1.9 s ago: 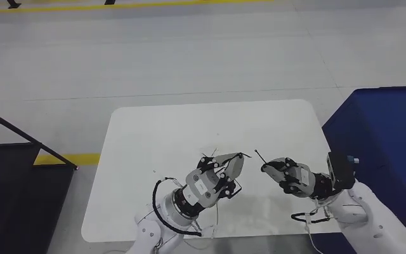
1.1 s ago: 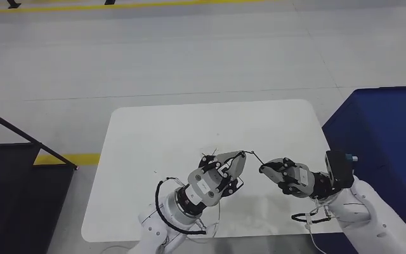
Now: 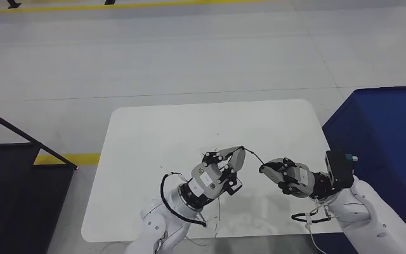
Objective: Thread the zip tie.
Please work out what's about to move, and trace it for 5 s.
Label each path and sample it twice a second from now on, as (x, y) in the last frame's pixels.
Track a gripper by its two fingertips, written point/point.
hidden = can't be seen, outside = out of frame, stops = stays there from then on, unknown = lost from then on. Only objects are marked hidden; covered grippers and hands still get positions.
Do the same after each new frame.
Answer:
black zip tie: (247, 150) (251, 152) (257, 157) (243, 146) (221, 138) (223, 161) (214, 185) stops
black zip tie: (263, 164) (264, 164) (263, 164) (267, 158) (281, 135) stops
robot's left gripper: (245, 147)/(244, 146) (246, 142)/(246, 142) (255, 150)/(255, 150) (240, 137)/(239, 136) (222, 130)/(221, 129) (228, 159)/(227, 158) (218, 184)/(218, 183) (226, 181)/(202, 149) (228, 190)/(191, 171) (226, 171)/(193, 136) (254, 183)/(237, 130)
robot's right gripper: (261, 168)/(261, 168) (261, 168)/(261, 168) (261, 168)/(261, 168) (260, 167)/(260, 167) (279, 140)/(279, 140) stops

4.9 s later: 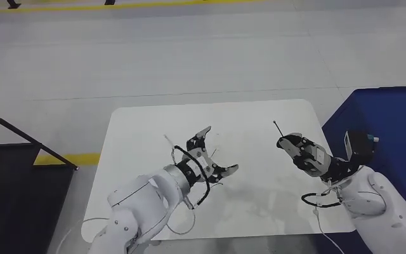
black zip tie: (213, 185) (213, 185) hidden hidden (213, 185) (213, 185) (213, 185) (213, 185) (214, 186) (222, 185) (241, 174)
robot's left gripper: (237, 171)/(208, 125) (199, 137)/(225, 124) (218, 133)/(260, 165) (192, 134)/(223, 168) (210, 167)/(234, 202) (212, 175)/(231, 205) (219, 182)/(225, 191) (218, 182)/(220, 186) (217, 184)/(220, 189) (229, 186)/(229, 186) (247, 167)/(248, 168)

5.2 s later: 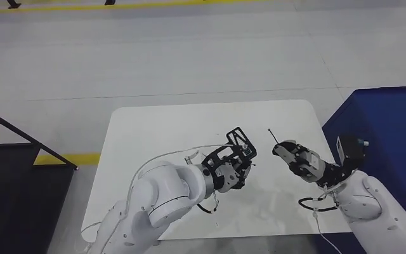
black zip tie: (248, 170) (253, 147) (253, 147) (253, 146) (252, 146) (252, 146) (254, 147) (252, 147) (252, 150) (254, 155) (256, 154)
black zip tie: (277, 142) (276, 159) (276, 159) (272, 163) (268, 167) (266, 170) (266, 170) (269, 165) (270, 163) (268, 165) (266, 168)
robot's left gripper: (250, 166)/(251, 166) (255, 139)/(256, 140) (255, 139)/(256, 140) (260, 132)/(260, 133) (257, 135)/(258, 136) (254, 136)/(254, 137) (255, 137)/(255, 138) (251, 137)/(251, 138) (254, 142)/(254, 142) (256, 147)/(256, 147) (258, 146)/(258, 146)
robot's right gripper: (275, 147)/(275, 147) (274, 164)/(274, 164) (274, 164)/(274, 164) (264, 175)/(264, 175) (265, 175)/(265, 174) (265, 175)/(265, 174) (265, 175)/(265, 174) (271, 166)/(270, 166) (268, 169)/(268, 168) (266, 169)/(266, 169) (264, 171)/(264, 170)

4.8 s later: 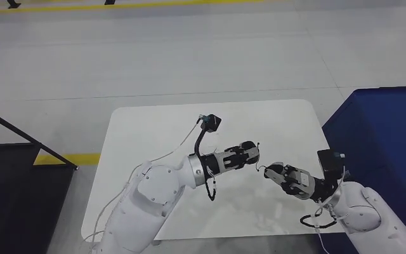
black zip tie: (257, 157) (255, 149) (243, 138) (241, 141) (243, 142) (244, 143) (245, 144) (243, 142) (242, 138) (245, 144) (248, 150)
robot's left gripper: (259, 149)/(260, 149) (252, 138)/(252, 138) (238, 125)/(238, 125) (238, 131)/(238, 131) (238, 131)/(239, 131) (240, 132)/(240, 132) (241, 132)/(241, 132) (238, 132)/(239, 132) (237, 127)/(238, 128) (237, 129)/(237, 129) (243, 143)/(244, 143)

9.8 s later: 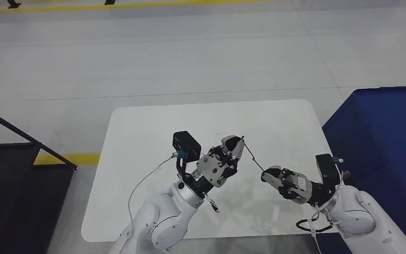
black zip tie: (249, 150) (248, 150) (248, 150) (249, 154) (248, 154) (249, 155) (250, 158) (250, 159) (249, 155) stops
robot's left gripper: (243, 139)/(244, 139) (242, 138)/(243, 138) (241, 139)/(242, 139) (247, 144)/(247, 145) (244, 143)/(244, 143) (249, 147)/(249, 147) (249, 149)/(249, 149) (239, 150)/(253, 148) (218, 142)/(231, 135) stops

